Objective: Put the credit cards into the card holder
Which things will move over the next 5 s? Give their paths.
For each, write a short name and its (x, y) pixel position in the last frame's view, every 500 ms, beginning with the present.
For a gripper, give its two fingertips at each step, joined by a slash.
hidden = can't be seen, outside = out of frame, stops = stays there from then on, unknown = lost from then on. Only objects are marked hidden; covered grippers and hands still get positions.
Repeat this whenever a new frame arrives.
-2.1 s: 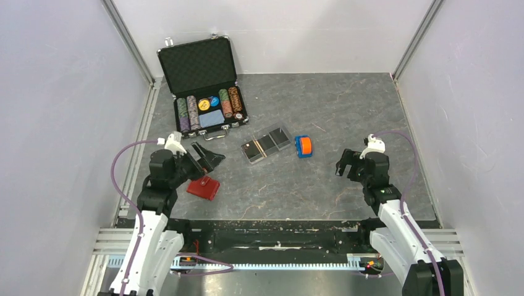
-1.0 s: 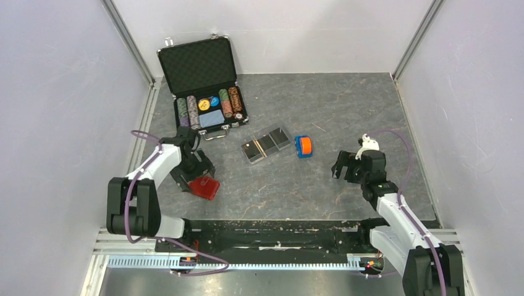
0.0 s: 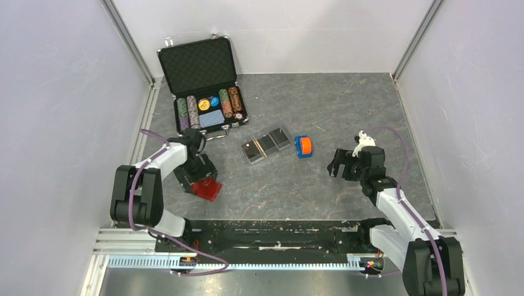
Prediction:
red card holder: (206, 190) (239, 190) (252, 190) (252, 189) (251, 187) (251, 183) (258, 167) (262, 158) (263, 155) (262, 156) (256, 165)
robot's left gripper: (197, 193)/(215, 182) (228, 188)/(249, 186) (238, 188)/(258, 183) (238, 199)/(251, 188) (242, 195)/(252, 186) (240, 192)/(250, 184) (242, 184)/(252, 175) (254, 176)/(257, 164) (258, 163)/(257, 156) (256, 160)/(256, 160) (251, 170)/(251, 170)
robot's right gripper: (329, 167)/(349, 169) (323, 160)/(342, 160) (288, 164)/(304, 156) (269, 191)/(279, 186) (258, 195)/(261, 193) (256, 189)/(256, 189) (260, 176)/(260, 176) (269, 161)/(269, 161) (266, 159)/(266, 159) (265, 165)/(271, 161) (266, 166)/(282, 159)

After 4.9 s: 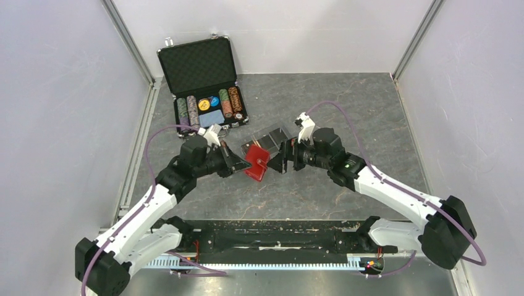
red card holder: (256, 163) (256, 179) (255, 180) (259, 176) (259, 177) (258, 177) (256, 178) stops
robot's left gripper: (251, 165)/(251, 165) (254, 181)/(254, 181) (252, 180)/(252, 180) (254, 177)/(254, 177) (254, 179)/(254, 179) (253, 178)/(253, 178) (252, 180)/(252, 180) stops
robot's right gripper: (268, 163)/(283, 156) (258, 178)/(273, 171) (260, 178)/(265, 176) (275, 178)/(284, 174) (270, 172)/(286, 168) (266, 181)/(274, 179) (262, 182)/(268, 181) (262, 186)/(267, 185) stops

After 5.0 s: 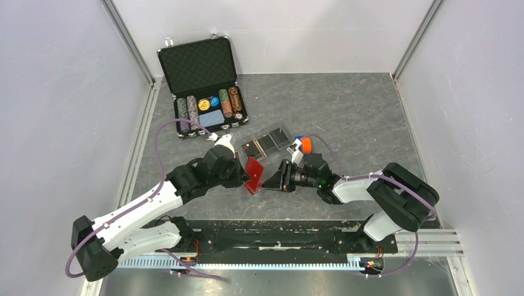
red card holder: (253, 176) (252, 177) (252, 177) (246, 169) (269, 173) (266, 184) (264, 191) (267, 191) stops
robot's left gripper: (249, 177)/(249, 177) (248, 179)/(248, 179) (248, 180)/(248, 180) (236, 182)/(256, 180) (230, 175)/(251, 178) (246, 174)/(260, 190) (252, 171)/(263, 192) (259, 169)/(269, 190) (262, 169)/(269, 188) (265, 183)/(266, 186) (265, 184)/(265, 184)
robot's right gripper: (262, 185)/(266, 186) (261, 184)/(264, 185) (260, 185)/(260, 185) (260, 172)/(260, 172) (269, 164)/(269, 164) (270, 175)/(270, 175) (270, 180)/(270, 180) (269, 180)/(269, 180) (269, 180)/(269, 180) (270, 176)/(270, 176) (278, 175)/(284, 158)

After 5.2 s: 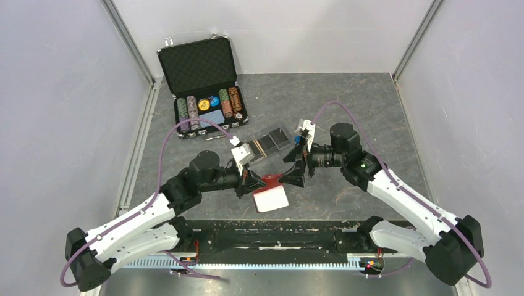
red card holder: (270, 193) (277, 191) (283, 171) (282, 171) (281, 172) (280, 173) (280, 175) (280, 179) (276, 182) (272, 185) (267, 195)
robot's left gripper: (267, 183)/(267, 183) (271, 175)/(276, 182) (245, 171)/(263, 176) (241, 180)/(261, 179) (248, 174)/(266, 173) (250, 174)/(266, 174) (260, 169)/(272, 171) (272, 173)/(278, 178) (277, 176)/(277, 176) (270, 183)/(270, 183) (266, 193)/(266, 193)
robot's right gripper: (279, 179)/(283, 160) (278, 181)/(278, 181) (286, 163)/(286, 163) (286, 163)/(286, 163) (285, 164)/(285, 164) (284, 165)/(284, 165) (283, 167)/(283, 167) (284, 171)/(284, 171) (283, 171)/(283, 168) (288, 164)/(298, 151) (287, 176)/(294, 159)

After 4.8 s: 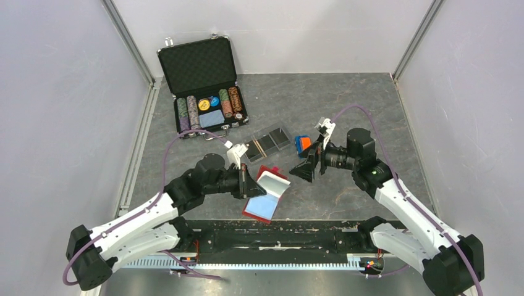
red card holder: (266, 195) (268, 196) (268, 203) (268, 203) (267, 200) (270, 198) (287, 196) (296, 195) stops
robot's left gripper: (266, 191)/(266, 191) (270, 192)/(270, 192) (272, 200)/(272, 200) (272, 199)/(272, 199) (272, 198)/(272, 198) (264, 191)/(274, 195) (262, 177)/(275, 178) (265, 181)/(280, 179) (257, 185)/(276, 182) (245, 176)/(262, 170) (243, 161)/(255, 156)
robot's right gripper: (290, 170)/(299, 155) (279, 187)/(286, 170) (279, 190)/(285, 174) (277, 194)/(278, 176) (277, 198)/(276, 183) (275, 190)/(275, 190) (294, 191)/(294, 191) (299, 191)/(309, 195) (306, 175)/(326, 175) (296, 180)/(298, 180) (303, 194)/(303, 194)

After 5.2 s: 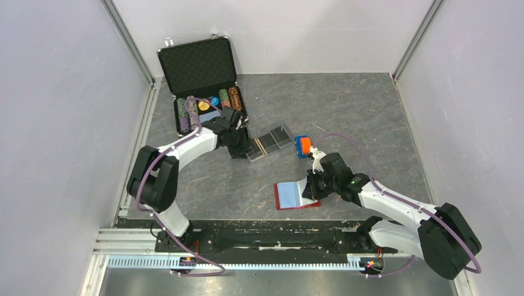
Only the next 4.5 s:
clear tray of dark credit cards: (268, 142) (269, 142) (269, 140) (268, 139) (266, 143) (263, 150) (260, 156) (254, 166) (247, 174) (246, 175)
robot's left gripper: (247, 156)/(255, 153) (243, 157)/(257, 151) (247, 152)/(255, 147) (245, 151)/(248, 150) (238, 149)/(249, 142) (242, 151)/(248, 148) (239, 154)/(239, 154) (224, 175)/(224, 175) (220, 169)/(233, 167) (244, 177)/(255, 174)
robot's right gripper: (303, 195)/(303, 195) (301, 196)/(301, 196) (299, 196)/(300, 196) (298, 194)/(299, 194) (298, 194)/(298, 194) (298, 194)/(298, 193) (295, 189)/(297, 188) (290, 186)/(297, 183) (278, 188)/(286, 184) (270, 181)/(278, 179)

